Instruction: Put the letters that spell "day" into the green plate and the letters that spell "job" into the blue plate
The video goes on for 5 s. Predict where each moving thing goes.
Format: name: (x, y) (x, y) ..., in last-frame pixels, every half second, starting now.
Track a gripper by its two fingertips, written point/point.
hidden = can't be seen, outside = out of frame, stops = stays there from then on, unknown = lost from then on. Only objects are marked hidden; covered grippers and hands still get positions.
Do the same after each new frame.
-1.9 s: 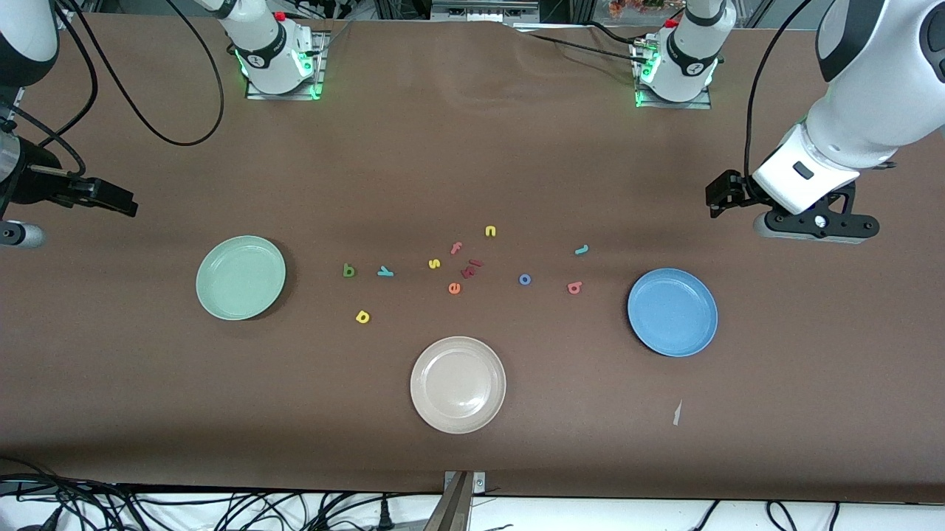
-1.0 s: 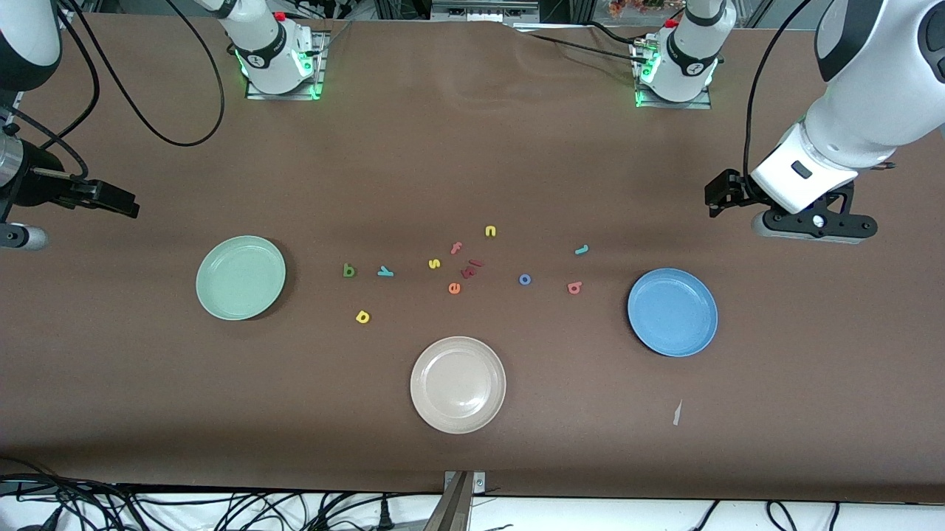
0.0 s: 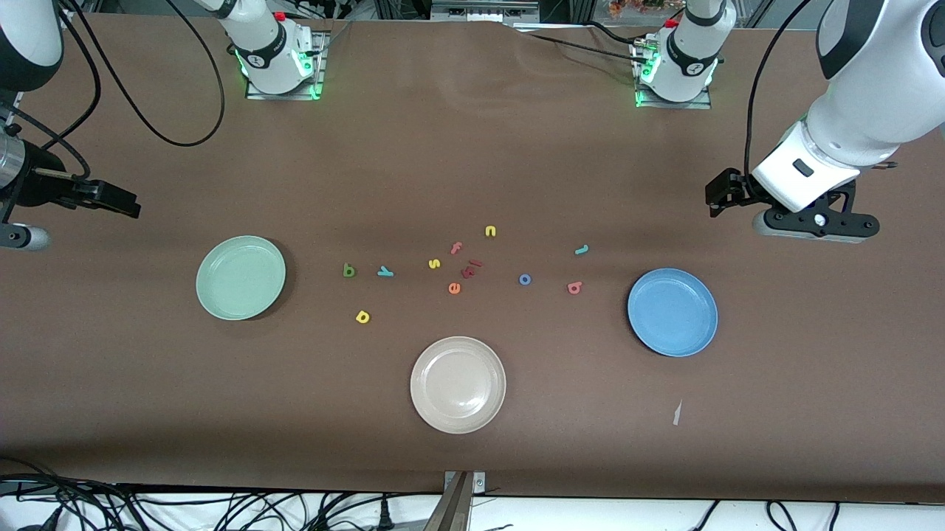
robot's left gripper: (714, 211)/(773, 216) (714, 211)/(773, 216) (714, 211)/(773, 216) (713, 211)/(772, 216) (710, 209)/(769, 215) (675, 215)/(730, 224) (654, 217)/(707, 228) (625, 229)/(672, 241) (562, 248)/(601, 266) (564, 258)/(599, 282) (559, 266)/(592, 289)
robot's right gripper: (80, 204)/(136, 212) (84, 205)/(140, 212) (87, 206)/(143, 214) (165, 231)/(216, 234) (244, 262)/(289, 267) (281, 266)/(322, 270) (314, 264)/(352, 270) (329, 267)/(366, 273) (332, 270)/(366, 274) (338, 270)/(362, 273) (341, 271)/(359, 272)

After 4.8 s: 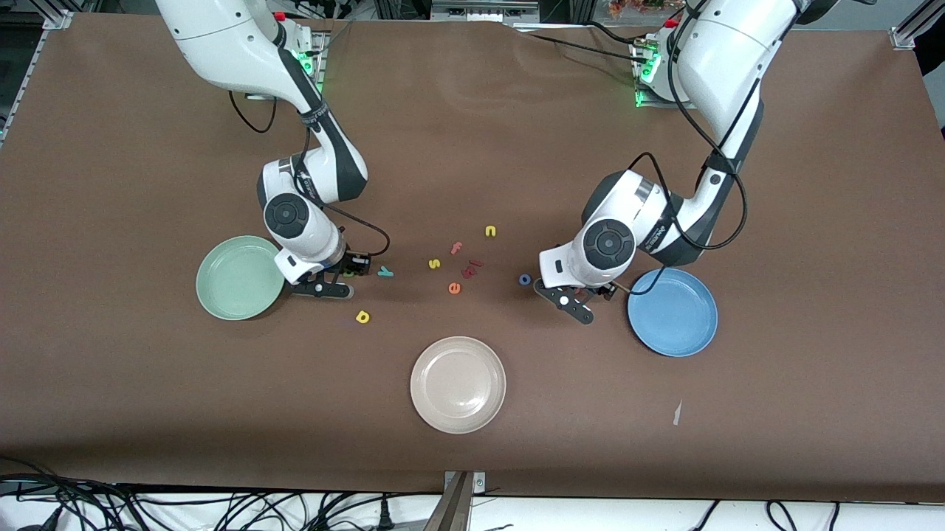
red letter b: (574, 288) (574, 288) hidden hidden hidden hidden (648, 307) stops
robot's left gripper: (560, 265)/(593, 288) (557, 267)/(588, 289) (561, 271)/(590, 295) (566, 280)/(583, 295) (570, 284)/(579, 293) (589, 281)/(599, 290) (645, 293)/(653, 304) (647, 289)/(660, 308) (620, 269)/(643, 302) (573, 242)/(604, 264) (568, 243)/(598, 261)
robot's right gripper: (340, 271)/(360, 272) (341, 271)/(357, 273) (343, 272)/(355, 273) (333, 275)/(344, 276) (266, 268)/(278, 269) (230, 261)/(247, 262) (246, 260)/(284, 264) (317, 262)/(354, 272) (353, 271)/(387, 286) (368, 267)/(402, 281) (376, 267)/(408, 279)

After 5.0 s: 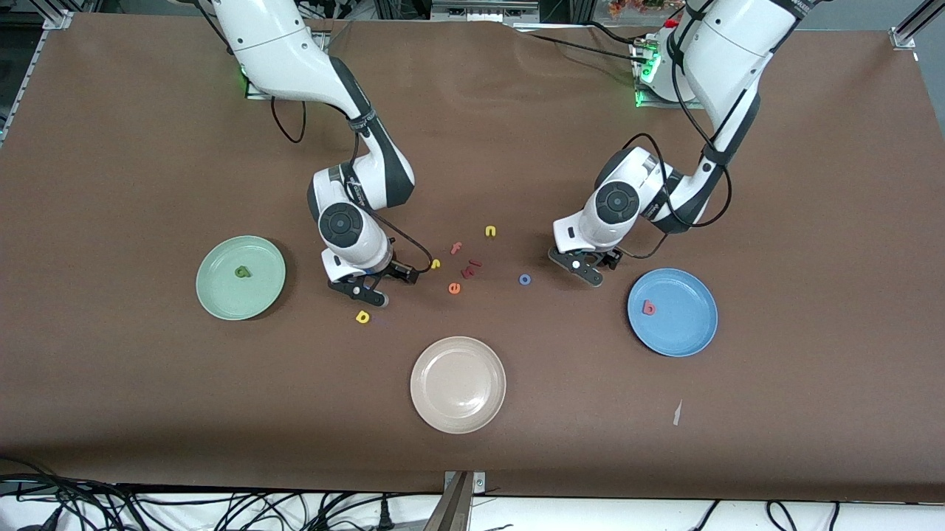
robot's left gripper: (568, 243)/(598, 261) (580, 251)/(587, 256) (594, 249)/(598, 252) (647, 270)/(650, 274) (672, 289)/(675, 293) (645, 273)/(661, 301) (557, 247)/(589, 271) (514, 262)/(548, 281) (511, 266)/(540, 285) (519, 275)/(534, 285) (529, 281)/(538, 287)
robot's right gripper: (376, 267)/(408, 279) (379, 269)/(405, 278) (382, 271)/(401, 278) (384, 272)/(397, 277) (364, 273)/(378, 277) (295, 268)/(311, 270) (240, 264)/(256, 266) (221, 263)/(237, 266) (217, 262)/(253, 270) (271, 266)/(312, 269) (322, 276)/(361, 280)

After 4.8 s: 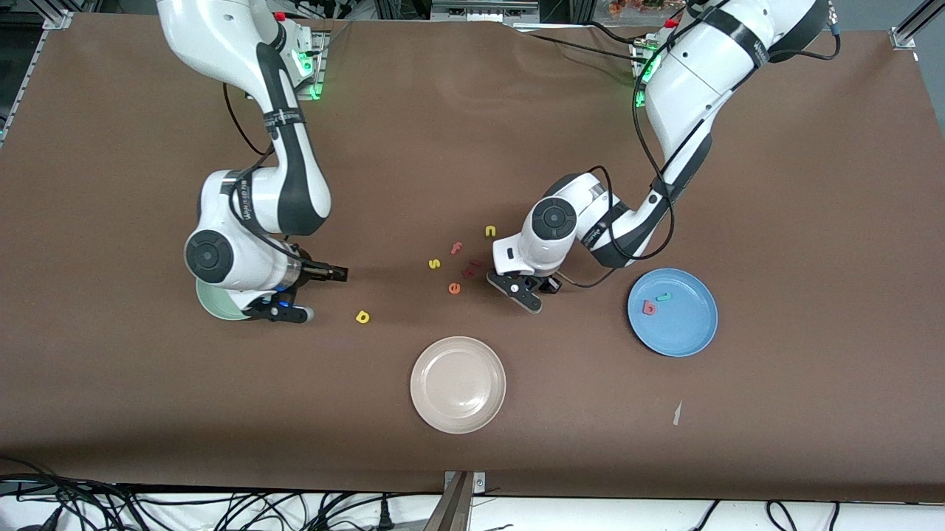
robot's left gripper: (522, 279)/(531, 285) (566, 281)/(575, 288) (650, 294)/(657, 305) (681, 303)/(686, 314) (679, 312)/(684, 324) (676, 300)/(689, 337) (669, 277)/(691, 315) (684, 237)/(729, 265) (744, 214)/(806, 231) (786, 182)/(851, 185) (778, 187)/(840, 186)
robot's right gripper: (303, 270)/(342, 275) (332, 284)/(371, 287) (337, 295)/(376, 298) (333, 307)/(372, 310) (344, 320)/(383, 322) (342, 321)/(376, 324) (348, 317)/(378, 320) (349, 317)/(377, 320) (351, 316)/(376, 319) stops

